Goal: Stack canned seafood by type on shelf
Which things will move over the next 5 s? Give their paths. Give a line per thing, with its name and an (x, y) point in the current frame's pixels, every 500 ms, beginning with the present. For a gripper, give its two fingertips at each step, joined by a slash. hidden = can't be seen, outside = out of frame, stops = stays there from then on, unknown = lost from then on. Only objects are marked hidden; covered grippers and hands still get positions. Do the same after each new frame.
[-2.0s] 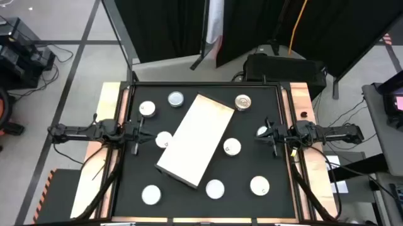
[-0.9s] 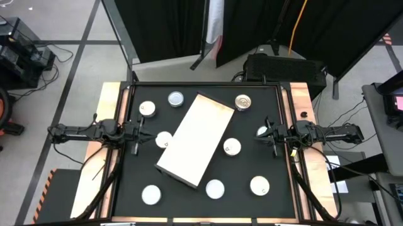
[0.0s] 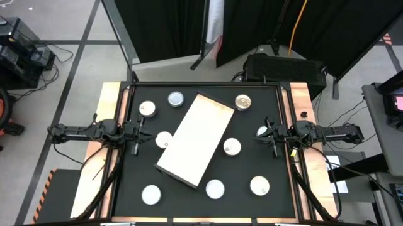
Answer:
left gripper: (157, 136)/(157, 137) (157, 136)/(157, 137) (157, 136)/(157, 137) (157, 136)/(157, 137) (157, 136)/(157, 137) (157, 136)/(157, 137) (155, 132)/(155, 134) (139, 120)/(139, 122) (129, 109)/(129, 111) (154, 117)/(154, 119) (161, 119)/(161, 120)
right gripper: (254, 138)/(254, 137) (254, 138)/(254, 137) (254, 138)/(254, 137) (254, 138)/(254, 137) (254, 138)/(254, 137) (254, 138)/(254, 137) (254, 138)/(254, 137) (254, 138)/(254, 137) (254, 138)/(254, 137) (262, 133)/(262, 132) (270, 124)/(270, 122)

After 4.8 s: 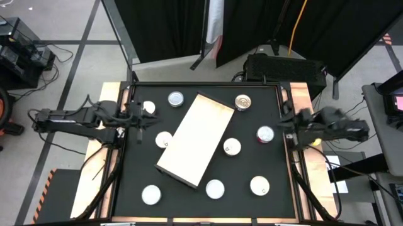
left gripper: (161, 119)/(161, 121) (161, 117)/(161, 119) (159, 111)/(159, 113) (157, 105)/(157, 108) (157, 106)/(157, 108) (160, 107)/(160, 109) (166, 107)/(166, 109) stops
right gripper: (275, 126)/(275, 124) (262, 120)/(262, 118) (250, 123)/(250, 121) (245, 129)/(245, 127) (250, 131)/(250, 129) (257, 137)/(258, 135) (258, 142)/(260, 135) (256, 144)/(258, 131) (253, 141)/(255, 127) stops

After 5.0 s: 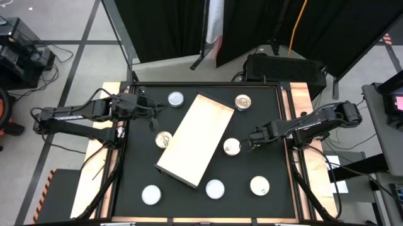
right gripper: (255, 143)/(257, 127) (255, 143)/(257, 127) (255, 144)/(257, 129) (256, 149)/(255, 134) (258, 154)/(254, 140) (258, 155)/(253, 141) (263, 153)/(259, 138) (265, 153)/(262, 137) stops

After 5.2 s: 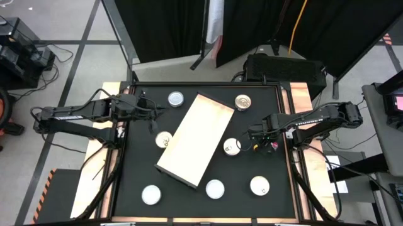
red-labeled seafood can: (270, 144) (262, 144) (254, 144) (220, 127) (208, 121) (213, 121) (216, 120) stops
left gripper: (169, 109)/(169, 110) (169, 109)/(169, 110) (169, 109)/(169, 110) (169, 108)/(169, 110) (169, 107)/(169, 109) (168, 110)/(168, 112) (167, 112)/(167, 114) (167, 113)/(167, 115) (167, 113)/(167, 115) (168, 114)/(168, 116) (172, 118)/(172, 120)
right gripper: (266, 153)/(264, 136) (260, 151)/(258, 135) (254, 150)/(252, 134) (224, 127)/(226, 116) (212, 121)/(216, 113) (216, 121)/(220, 115) (219, 121)/(223, 116) (219, 119)/(224, 115) (219, 118)/(225, 113) (221, 123)/(227, 116) (233, 137)/(235, 124)

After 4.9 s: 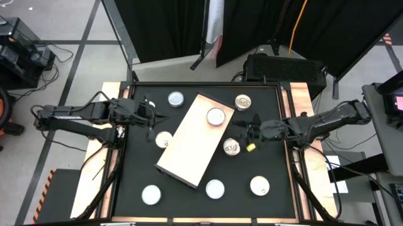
left gripper: (170, 117)/(170, 119) (179, 121)/(179, 123) (177, 123)/(177, 124) (176, 120)/(176, 122) (176, 122)/(176, 124) (174, 119)/(174, 121) (170, 114)/(170, 116) (165, 111)/(165, 114) (159, 110)/(157, 115) (162, 100)/(156, 107) (165, 88)/(156, 97)
right gripper: (230, 135)/(232, 122) (242, 144)/(247, 132) (241, 147)/(245, 135) (239, 148)/(244, 136) (223, 143)/(230, 130) (211, 134)/(216, 124) (216, 139)/(220, 127) (223, 144)/(225, 132) (230, 151)/(233, 139) (233, 158)/(234, 146) (235, 163)/(233, 151)

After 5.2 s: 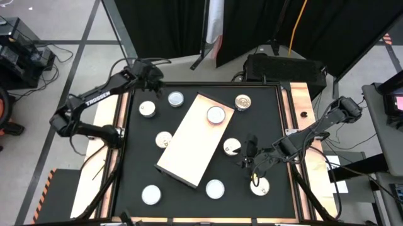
left gripper: (165, 85)/(156, 95) (169, 87)/(158, 98) (173, 92)/(160, 102) (173, 93)/(160, 103) (173, 93)/(162, 105) stops
right gripper: (236, 163)/(233, 151) (235, 157)/(235, 145) (233, 150)/(236, 139) stops

